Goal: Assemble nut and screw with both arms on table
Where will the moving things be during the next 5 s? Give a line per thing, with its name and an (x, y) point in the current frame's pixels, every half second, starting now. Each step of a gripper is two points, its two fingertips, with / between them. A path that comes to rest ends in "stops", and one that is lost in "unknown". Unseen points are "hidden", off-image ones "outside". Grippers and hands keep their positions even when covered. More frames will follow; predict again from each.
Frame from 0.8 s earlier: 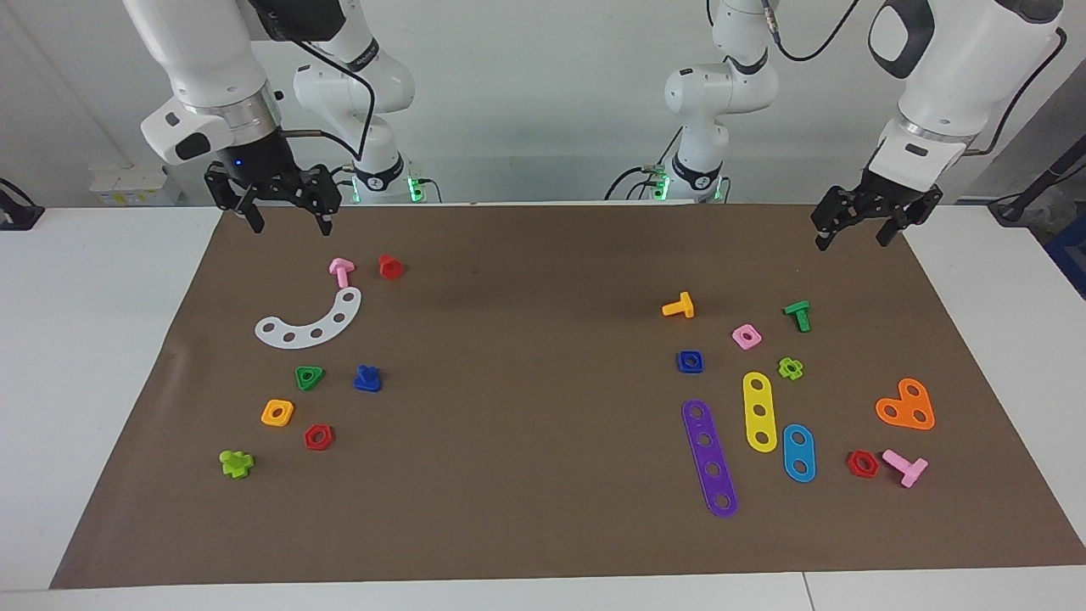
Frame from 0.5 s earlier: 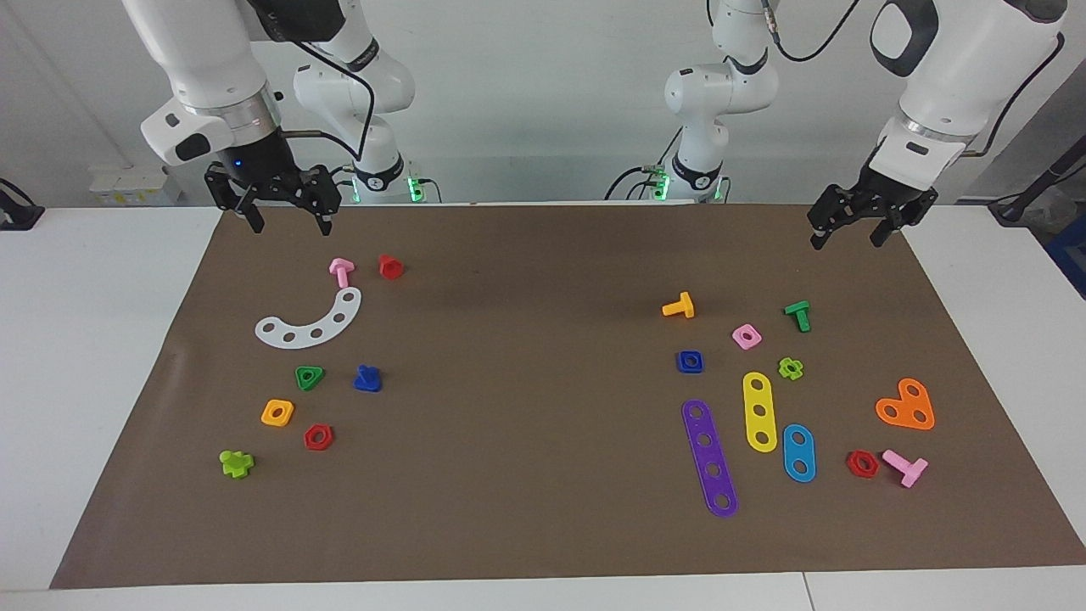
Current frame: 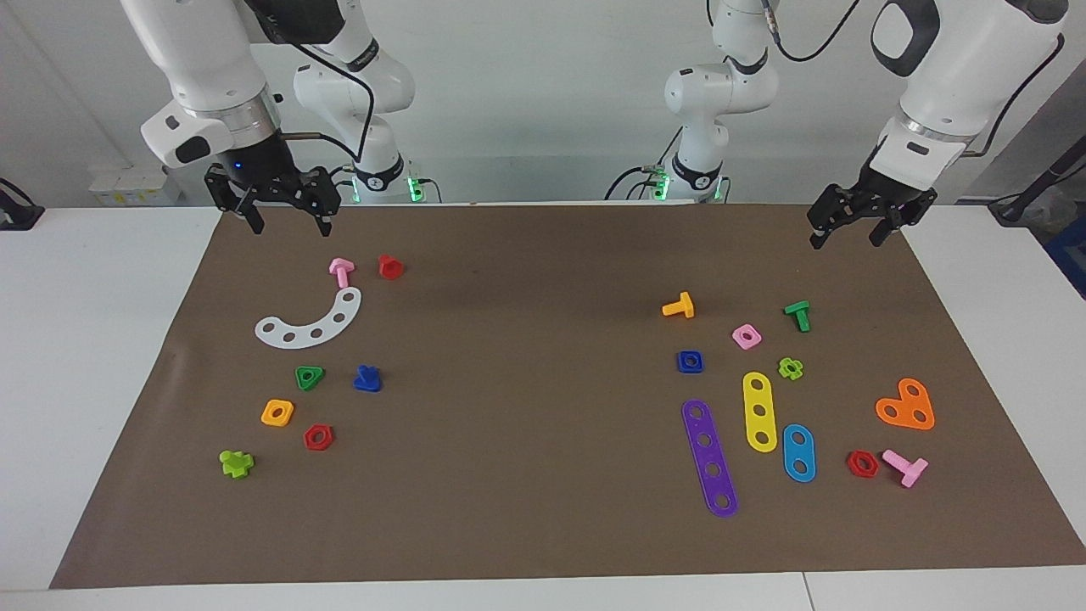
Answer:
blue screw: (367, 378) (367, 378) (367, 378) (367, 378) (367, 378) (390, 378) (465, 359) (519, 347) stops
blue square nut: (689, 362) (689, 362) (689, 362) (689, 362) (689, 362) (689, 362) (691, 360) (706, 360) (684, 363) (644, 357) (609, 351)
robot's left gripper: (821, 244)/(876, 240) (803, 255)/(858, 253) (739, 310)/(788, 309) (697, 345)/(739, 342) (670, 364)/(707, 363) (674, 367)/(704, 366) (680, 365)/(701, 364) (695, 362)/(718, 361) (669, 368)/(693, 366) (638, 366)/(662, 365) (584, 351)/(608, 349)
robot's right gripper: (261, 229)/(324, 231) (274, 274)/(332, 276) (300, 339)/(353, 340) (329, 371)/(374, 372) (342, 376)/(377, 375) (366, 376)/(376, 376) (463, 355)/(472, 356) (516, 342)/(525, 343) (521, 337)/(530, 338) (512, 335)/(537, 338) (437, 322)/(486, 330)

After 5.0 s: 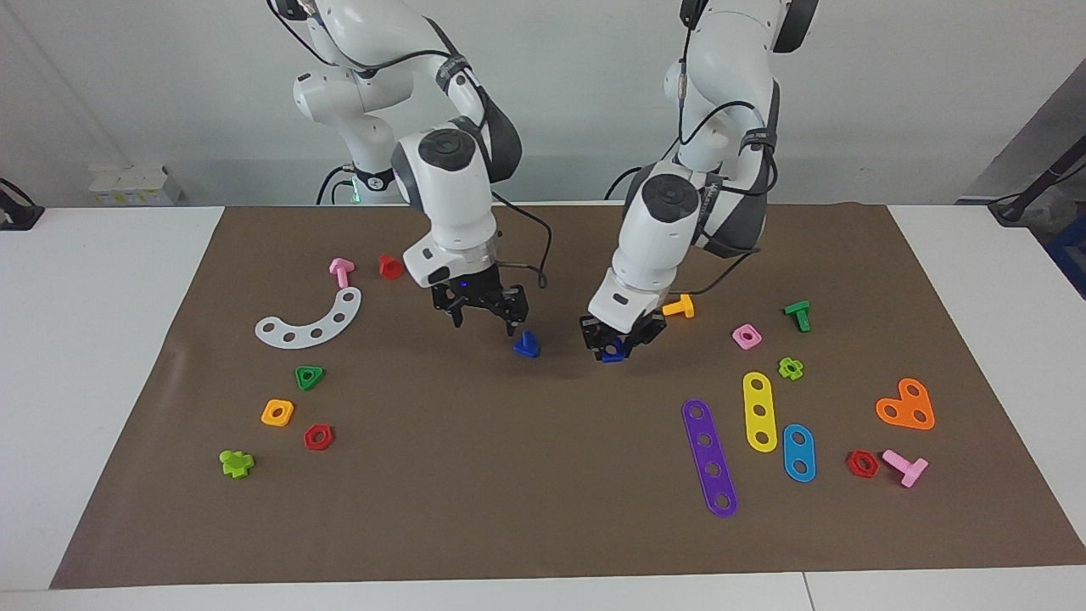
blue square nut: (611, 351) (546, 331) (533, 330) (529, 332) stops
robot's left gripper: (587, 352)/(610, 350) (528, 336)/(551, 333) (522, 339)/(544, 336) (515, 340)/(537, 337) (513, 341)/(538, 337) (513, 336)/(558, 328) (638, 344)/(687, 331) (755, 320)/(806, 307) (777, 274)/(832, 264) (791, 266)/(844, 257) (798, 265)/(850, 255)
robot's right gripper: (440, 322)/(489, 331) (328, 296)/(381, 302) (279, 261)/(338, 264) (276, 250)/(338, 245) (275, 250)/(338, 245) (278, 248)/(340, 245) stops

